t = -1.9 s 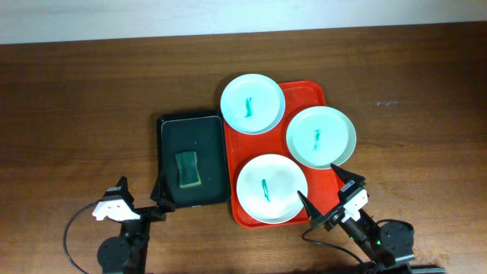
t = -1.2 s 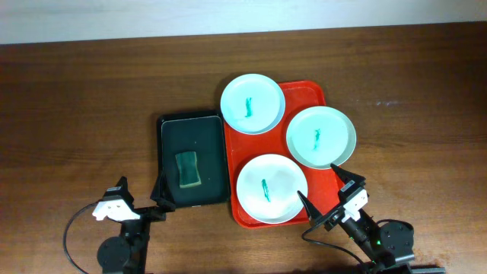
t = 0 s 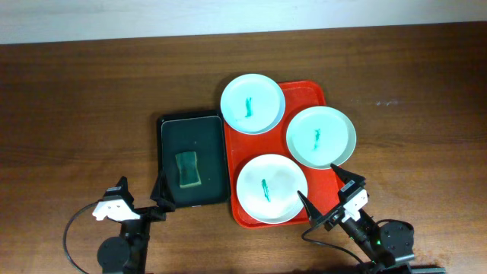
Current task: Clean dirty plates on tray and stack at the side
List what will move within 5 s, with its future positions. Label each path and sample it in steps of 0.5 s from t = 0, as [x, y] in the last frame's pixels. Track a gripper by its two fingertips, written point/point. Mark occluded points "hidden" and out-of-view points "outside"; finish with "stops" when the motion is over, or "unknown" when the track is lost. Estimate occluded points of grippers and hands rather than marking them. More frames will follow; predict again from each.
green and yellow sponge: [188, 169] [188, 169] [188, 169] [188, 169] [188, 169] [188, 169] [189, 171] [191, 173] [192, 172] [192, 157] [239, 151]
robot's left gripper: [125, 179]/[161, 172] [128, 177]/[164, 172] [126, 169]/[163, 162] [129, 143]/[166, 129] [176, 160]/[193, 157] [186, 167]/[189, 166] [186, 181]/[197, 179] [183, 170]/[199, 167] [192, 179]/[192, 179] [192, 156]/[192, 156] [238, 149]/[238, 149]
robot's right gripper: [300, 192]/[330, 167] [299, 193]/[329, 167] [316, 182]/[353, 156] [306, 147]/[341, 132] [306, 184]/[326, 186] [305, 185]/[325, 187] [310, 186]/[332, 188] [314, 185]/[336, 189] [315, 188]/[336, 192] [304, 182]/[313, 183] [302, 182]/[302, 182]

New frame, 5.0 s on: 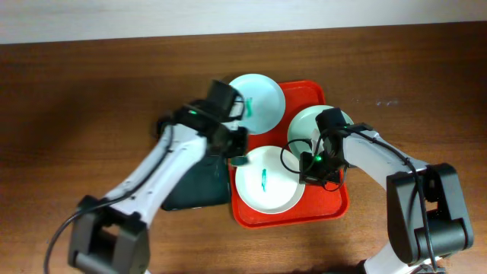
white plate: [270, 180] [270, 179] [271, 178] [270, 176] [269, 172] [272, 169] [269, 172] [269, 173] [270, 174] [273, 178] [242, 154]
green and yellow sponge: [239, 151] [268, 171] [273, 175] [269, 176] [256, 174] [280, 170] [255, 169] [247, 158] [212, 160] [188, 162] [186, 162]
robot's left gripper: [238, 149]/[238, 149] [270, 172]/[270, 172] [259, 172]/[259, 172] [279, 191]/[279, 191] [256, 175]/[256, 175] [283, 171]/[283, 171] [248, 171]/[248, 171] [244, 159]/[244, 159] [190, 144]/[190, 144] [174, 162]/[201, 157] [109, 148]/[149, 130]
robot's right gripper: [302, 182]/[302, 182] [302, 182]/[303, 182] [302, 182]/[303, 182] [302, 182]/[303, 182] [301, 181]/[301, 182] [303, 181]/[303, 181] [301, 181]/[302, 181] [302, 183]/[302, 183] [303, 184]/[303, 184] [303, 183]/[304, 183] [292, 141]/[292, 141]

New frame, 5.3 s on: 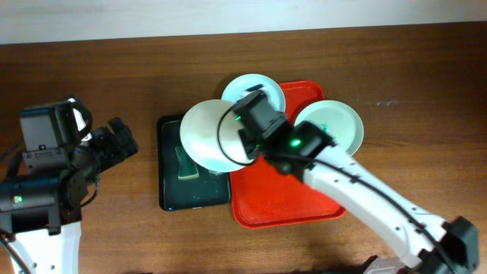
white plate: [218, 135] [205, 138] [199, 139] [200, 139] [216, 134] [323, 115] [396, 134] [401, 154] [398, 155] [395, 157] [394, 157]
pale green plate: [328, 131] [328, 131] [328, 131] [328, 131] [328, 131] [328, 131] [328, 131] [326, 133] [324, 137] [322, 141] [299, 154]
robot's right gripper: [257, 128]/[257, 128] [241, 132]/[241, 131] [235, 137]/[235, 137] [236, 137]/[236, 137] [239, 138]/[239, 138] [344, 122]/[344, 122] [442, 175]/[442, 175] [414, 174]/[422, 185] [361, 122]/[384, 127] [357, 142]/[357, 142] [341, 160]/[341, 160]

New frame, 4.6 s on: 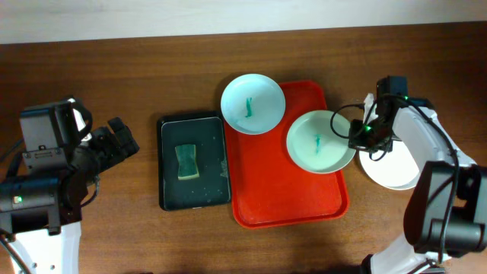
pale green plate: [321, 142] [293, 157] [282, 163] stops
green and yellow sponge: [186, 162] [186, 162] [186, 162] [186, 162] [186, 165] [186, 167] [185, 171] [184, 174] [186, 168] [217, 149] [265, 147]
robot's left gripper: [85, 154]/[127, 131] [85, 154]/[127, 131] [85, 154]/[127, 131] [128, 150]/[162, 139] [188, 176]/[197, 175] [177, 173]/[200, 170] [187, 160]/[187, 160] [176, 160]/[193, 158] [187, 180]/[187, 180] [217, 138]/[217, 138] [274, 137]/[274, 137]
robot's right gripper: [354, 147]/[354, 147] [328, 164]/[328, 165] [315, 164]/[324, 166] [322, 155]/[332, 156] [322, 157]/[332, 158] [322, 158]/[332, 159] [322, 158]/[332, 159] [319, 159]/[336, 160] [321, 159]/[339, 160] [313, 161]/[322, 162] [314, 164]/[314, 164]

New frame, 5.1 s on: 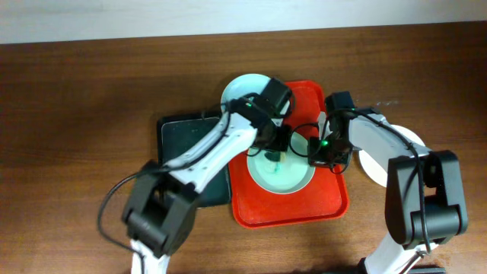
green and yellow sponge: [275, 150] [272, 163] [259, 156] [255, 156] [251, 155] [254, 152] [273, 159] [265, 161] [233, 151] [205, 153] [195, 154]
robot's left gripper: [280, 144]/[280, 144] [273, 164]/[273, 164] [264, 154]/[264, 154] [289, 163]/[289, 163] [272, 174]/[272, 174] [253, 151]/[253, 151] [290, 156]/[290, 156] [272, 167]/[272, 167] [234, 141]/[234, 141] [197, 139]/[197, 139] [180, 147]/[202, 146]

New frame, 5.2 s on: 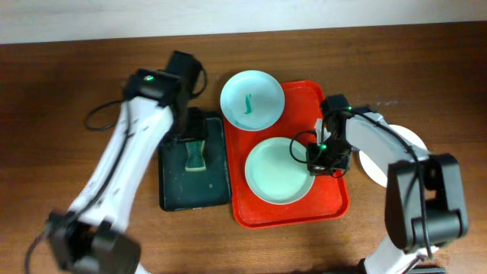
pale green plate: [279, 170] [244, 145] [213, 141] [213, 137] [227, 133] [257, 131] [310, 142] [400, 150] [397, 154] stops
robot's left gripper: [160, 141]/[197, 136] [133, 141]/[177, 131] stops
robot's right gripper: [313, 173]/[313, 173] [279, 135]/[280, 135] [245, 129]/[245, 129] [247, 127]/[247, 127] [248, 126]/[248, 126] [284, 119]/[284, 119] [355, 132]/[355, 132] [427, 177]/[428, 177] [411, 159]/[420, 170] [301, 111]/[319, 110] [277, 101]/[291, 100]

